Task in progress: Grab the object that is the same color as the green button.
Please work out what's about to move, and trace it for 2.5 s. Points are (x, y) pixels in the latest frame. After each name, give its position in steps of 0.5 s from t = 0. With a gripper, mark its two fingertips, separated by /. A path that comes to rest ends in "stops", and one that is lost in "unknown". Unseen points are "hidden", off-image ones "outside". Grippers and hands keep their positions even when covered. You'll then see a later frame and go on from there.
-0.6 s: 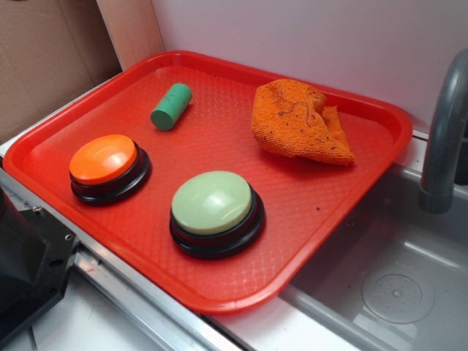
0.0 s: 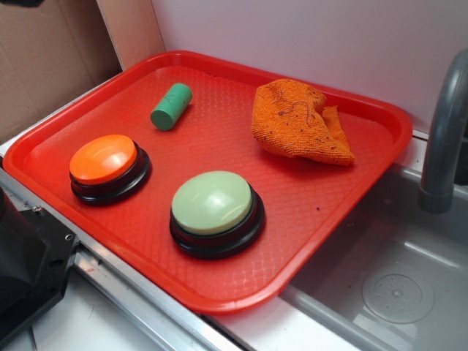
robot's right gripper: outside/(37, 7) (57, 22)/(103, 17) (101, 47)/(151, 42) (131, 83)/(179, 78) (151, 113)/(197, 107) (163, 124)/(207, 117)

